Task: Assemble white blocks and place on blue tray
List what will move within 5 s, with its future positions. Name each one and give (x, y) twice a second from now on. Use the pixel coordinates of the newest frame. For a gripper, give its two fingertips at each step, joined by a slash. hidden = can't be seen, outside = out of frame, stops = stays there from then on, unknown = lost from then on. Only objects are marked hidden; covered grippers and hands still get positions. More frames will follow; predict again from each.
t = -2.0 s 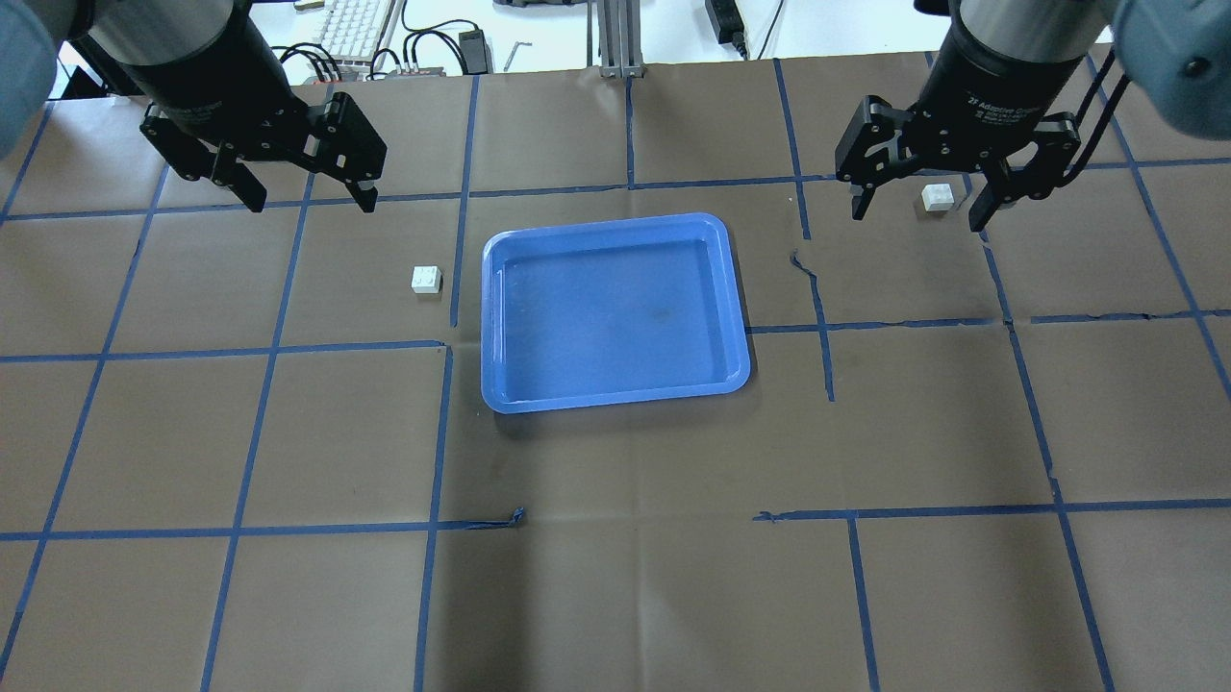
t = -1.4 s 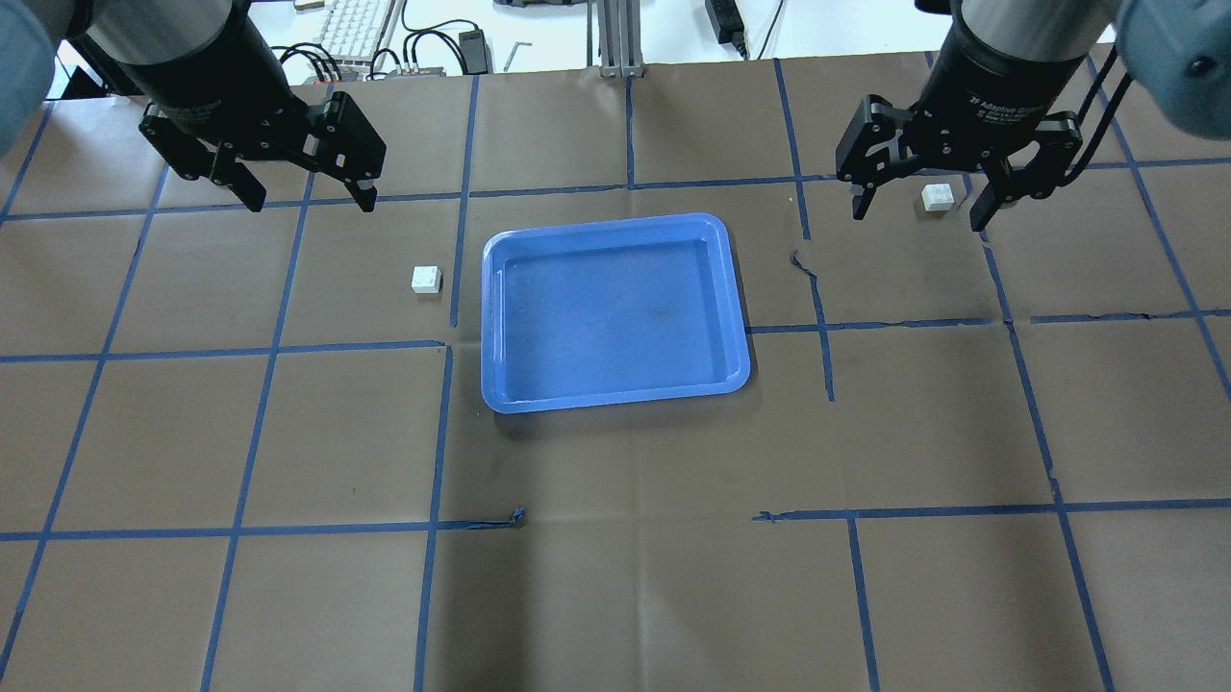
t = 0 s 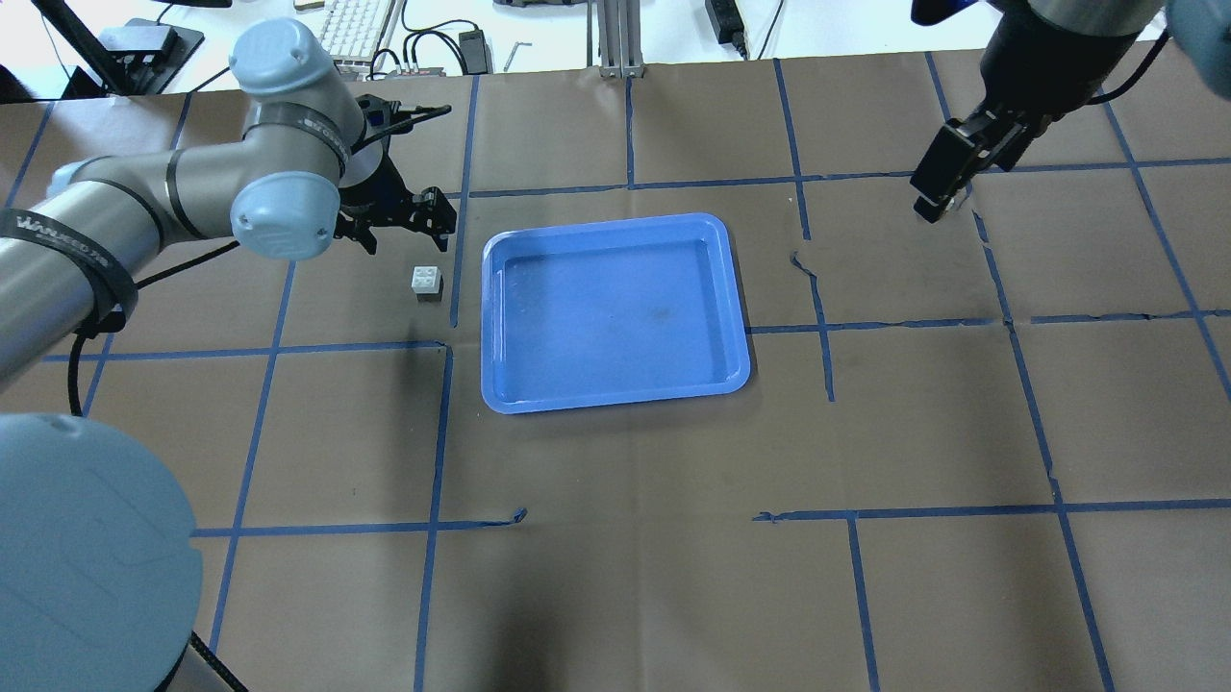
small white block: (425, 281) (425, 281) (425, 281) (432, 264) (494, 263) hidden hidden hidden hidden hidden (594, 315)
small white block: hidden (937, 198) (937, 198) (937, 198) (937, 198) (937, 198) (937, 198) (937, 199) (938, 200) (950, 165) (896, 177)
robot's left gripper: (374, 245)/(439, 242) (394, 275)/(454, 272) (404, 276)/(448, 274) (414, 262)/(437, 261) (489, 245)/(512, 252) (559, 274)/(573, 293) (587, 293)/(592, 316) (592, 298)/(596, 320) (591, 288)/(598, 330) (577, 248)/(587, 311) (525, 230)/(540, 302)
robot's right gripper: (928, 212)/(996, 165) (1017, 163)/(1023, 96) (1060, 109)/(1038, 49) (1047, 135)/(1026, 80) (1002, 188)/(985, 133) (966, 213)/(953, 159) (955, 222)/(944, 171) (949, 216)/(941, 180) (951, 197)/(947, 177) (968, 167)/(963, 146) (910, 182)/(903, 159)

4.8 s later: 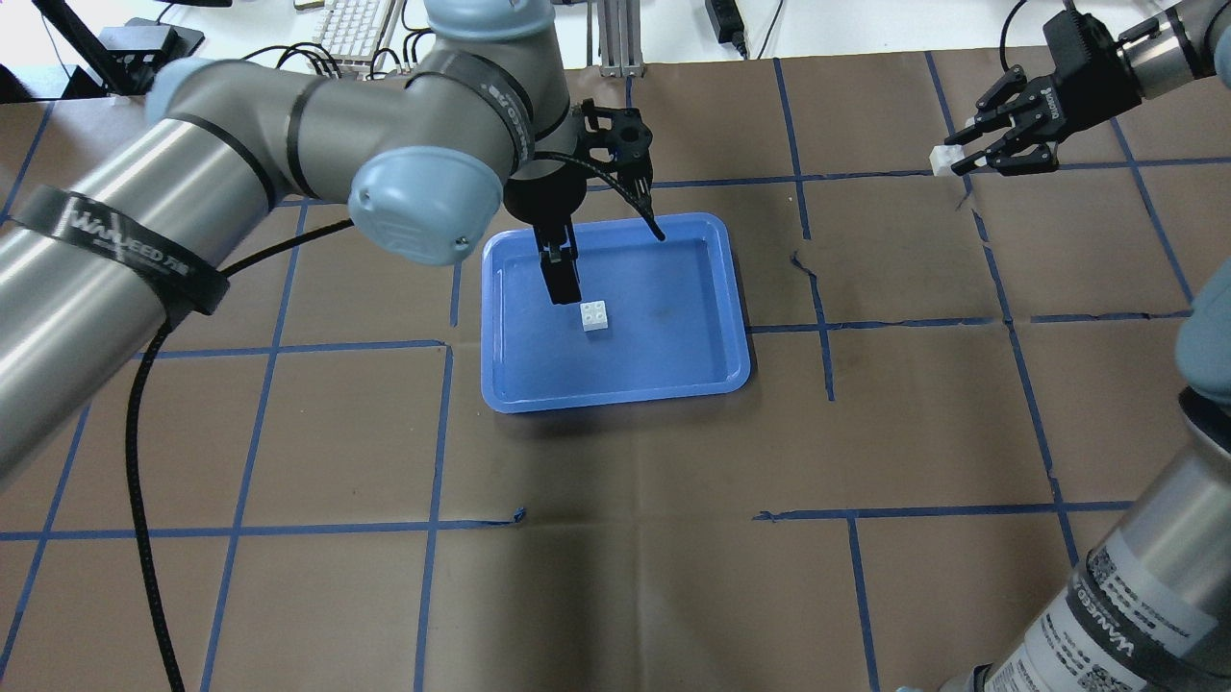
small white block: (946, 160) (841, 195) (735, 235) (670, 270) (632, 297) (623, 309) (622, 311) stops
robot's left gripper: (557, 231)/(569, 298) (486, 232)/(513, 305) (392, 229)/(473, 265) (349, 232)/(450, 230) (342, 208)/(442, 202) (303, 200)/(403, 189) stops
robot's right gripper: (952, 169)/(947, 148) (849, 205)/(841, 183) (742, 246)/(736, 223) (659, 287)/(657, 264) (628, 309)/(627, 287) (626, 323)/(626, 300) stops

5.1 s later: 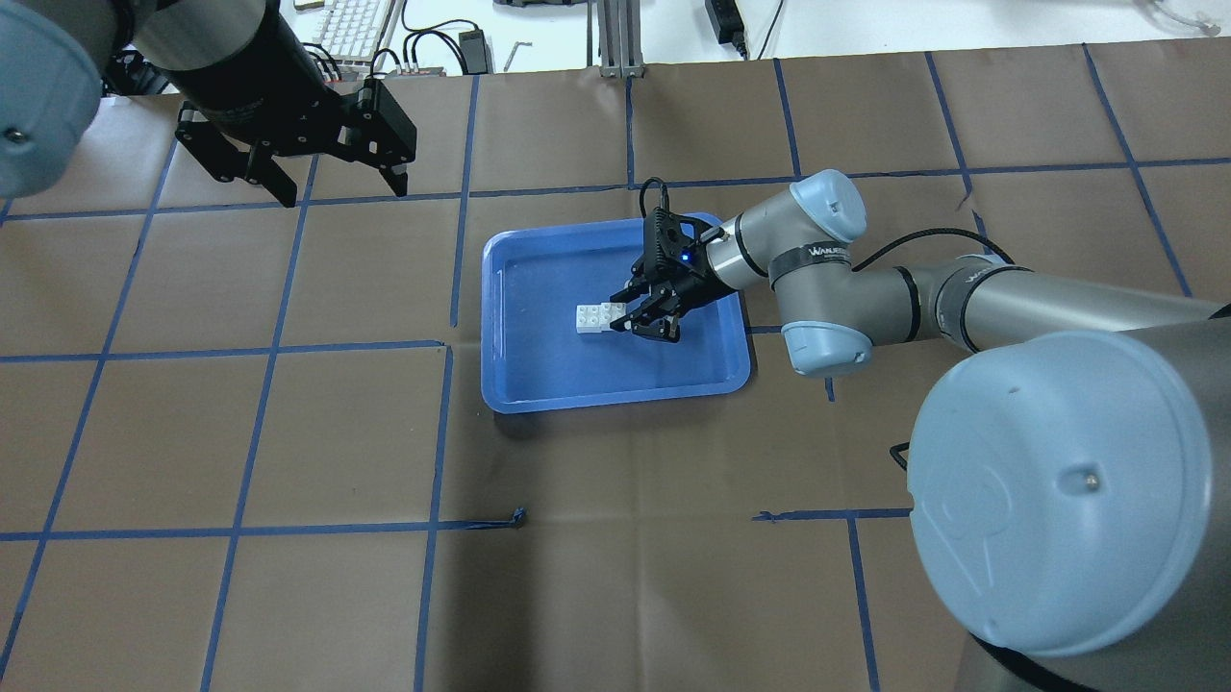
robot's right gripper: (617, 325)/(617, 303) (614, 327)/(614, 305) (614, 326)/(614, 304) (614, 328)/(614, 306) (614, 330)/(614, 306) (615, 335)/(616, 296) (617, 323)/(621, 266) (627, 276)/(646, 222) (681, 254)/(719, 210) (755, 231)/(811, 192) (844, 215)/(929, 199)

